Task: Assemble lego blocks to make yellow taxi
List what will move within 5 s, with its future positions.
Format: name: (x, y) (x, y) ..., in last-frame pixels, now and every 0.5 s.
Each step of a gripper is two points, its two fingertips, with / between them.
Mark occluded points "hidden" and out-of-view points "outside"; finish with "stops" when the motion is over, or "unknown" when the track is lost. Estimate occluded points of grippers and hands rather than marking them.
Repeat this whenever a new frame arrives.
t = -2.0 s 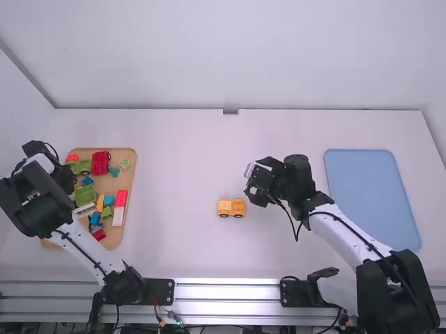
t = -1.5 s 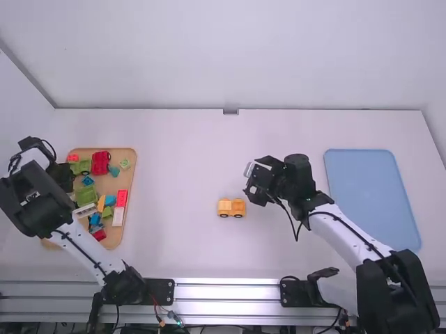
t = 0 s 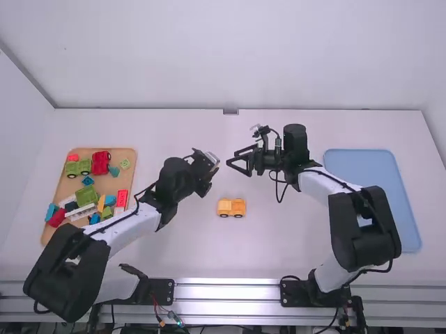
small yellow square brick: (215, 166) hidden hidden hidden (259, 181) (261, 199) (263, 202) (261, 206) stops
robot's left gripper: (213, 164)/(217, 168) (219, 168)/(224, 172) (221, 166)/(225, 170) (215, 159)/(235, 177) (207, 156)/(231, 172) (200, 146)/(226, 158) (187, 147)/(216, 153) (171, 146)/(201, 147) (165, 154)/(196, 155) (174, 151)/(204, 153) (200, 158)/(222, 174)
robot's right gripper: (227, 162)/(234, 153) (220, 167)/(229, 161) (219, 167)/(224, 163) (219, 164)/(223, 161) (252, 171)/(258, 170) (258, 196)/(265, 194) (264, 195)/(269, 201) (266, 201)/(267, 208) (266, 195)/(269, 220) (272, 194)/(279, 220) (268, 164)/(293, 179)

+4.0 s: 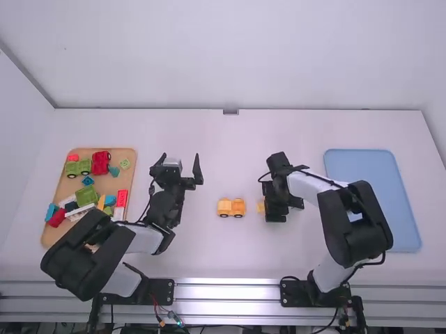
small yellow square brick: (263, 207) (263, 207) (263, 207) (263, 207) (263, 207) (262, 206) (260, 204) (258, 201) (254, 201) (246, 203) (239, 205)
robot's left gripper: (165, 154)/(196, 155) (174, 151)/(204, 153) (200, 158)/(222, 174) (202, 171)/(205, 200) (208, 178)/(211, 205) (225, 186)/(224, 213) (228, 186)/(226, 214) (227, 186)/(226, 213) (231, 198)/(229, 224) (234, 201)/(233, 223) (232, 202)/(232, 218)
robot's right gripper: (266, 195)/(269, 220) (272, 194)/(279, 220) (268, 164)/(293, 179) (270, 166)/(297, 159) (253, 194)/(260, 168) (260, 215)/(262, 189) (263, 213)/(263, 196) (261, 212)/(261, 206) (248, 196)/(247, 188) (239, 210)/(239, 203) (239, 209)/(240, 202)

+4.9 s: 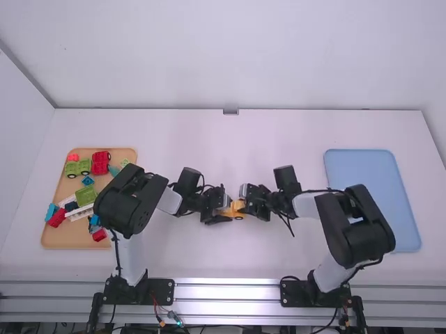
robot's left gripper: (232, 201)/(232, 219) (232, 202)/(232, 218) (232, 203)/(232, 219) (232, 203)/(232, 219) (232, 203)/(232, 219) (232, 203)/(232, 219) (232, 203)/(232, 218) (232, 198)/(232, 214) (231, 187)/(233, 212) (186, 158)/(201, 178) (104, 190)/(132, 182)
robot's right gripper: (239, 209)/(239, 202) (237, 211)/(238, 204) (236, 211)/(237, 204) (236, 212)/(237, 204) (235, 212)/(236, 199) (239, 208)/(239, 208) (239, 207)/(239, 207) (245, 199)/(252, 172) (249, 191)/(265, 168) (252, 185)/(270, 164) (248, 178)/(267, 156)

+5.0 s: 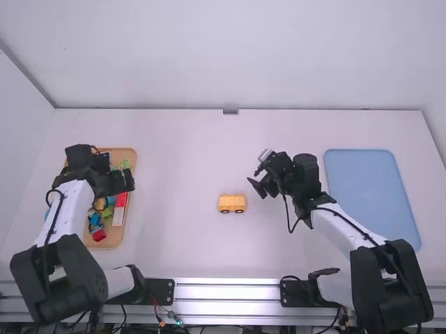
yellow curved roof brick: (101, 203) (101, 203) (101, 203) hidden hidden hidden hidden hidden (190, 157) (202, 158) (217, 159)
robot's left gripper: (104, 190)/(132, 182) (92, 208)/(104, 201) (96, 207)/(106, 203) (95, 203)/(103, 199) (96, 209)/(106, 206) (96, 209)/(107, 205) (101, 211)/(107, 209) (99, 202)/(105, 200) (170, 158)/(175, 161) (209, 159)/(213, 164) (215, 159)/(219, 163)
robot's right gripper: (248, 178)/(267, 156) (248, 177)/(267, 155) (249, 174)/(269, 154) (251, 173)/(272, 153) (251, 173)/(272, 153) (251, 173)/(272, 153) (251, 173)/(272, 153) (247, 165)/(269, 147) (241, 161)/(260, 144) (228, 165)/(240, 147) (223, 166)/(234, 152)

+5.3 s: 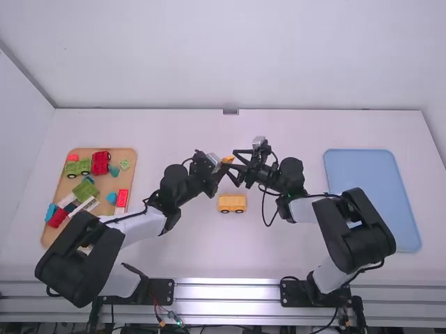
yellow curved roof brick: (226, 161) (226, 160) (227, 159) (228, 160) (230, 161) (233, 162) (225, 168) (225, 165) (225, 163) (223, 164) (211, 177)
robot's left gripper: (224, 162)/(228, 166) (223, 161)/(227, 165) (222, 162)/(227, 165) (223, 162)/(228, 166) (214, 161)/(233, 181) (221, 156)/(223, 181) (229, 163)/(228, 185) (225, 162)/(225, 177) (226, 161)/(227, 171) (227, 162)/(227, 169) (210, 179)/(213, 185)
robot's right gripper: (222, 164)/(233, 152) (223, 163)/(231, 154) (223, 162)/(231, 154) (225, 160)/(229, 156) (230, 160)/(234, 155) (233, 163)/(233, 156) (227, 170)/(225, 162) (226, 166)/(225, 158) (226, 165)/(225, 157) (226, 171)/(225, 151) (243, 158)/(252, 140)

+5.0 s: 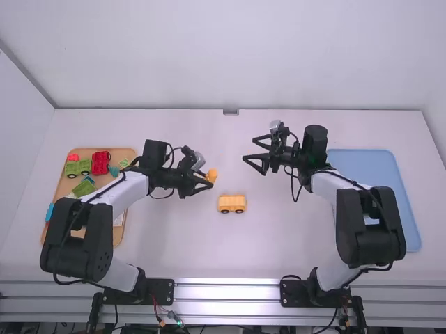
yellow curved roof brick: (211, 177) (203, 198) (197, 206) (196, 204) (196, 204) (196, 204) (196, 204) (198, 204) (203, 193) (213, 195) (223, 197)
robot's left gripper: (210, 179)/(213, 185) (198, 194)/(198, 202) (193, 203)/(192, 210) (198, 191)/(195, 216) (195, 185)/(195, 211) (197, 192)/(196, 215) (195, 197)/(195, 212) (197, 200)/(197, 208) (202, 190)/(203, 197) (218, 192)/(218, 200) (227, 194)/(228, 201)
robot's right gripper: (243, 158)/(252, 140) (242, 160)/(254, 144) (242, 160)/(254, 144) (243, 161)/(255, 145) (244, 166)/(256, 149) (245, 193)/(253, 171) (244, 206)/(250, 178) (243, 209)/(249, 182) (241, 214)/(245, 188) (231, 213)/(232, 190) (231, 210)/(231, 196)

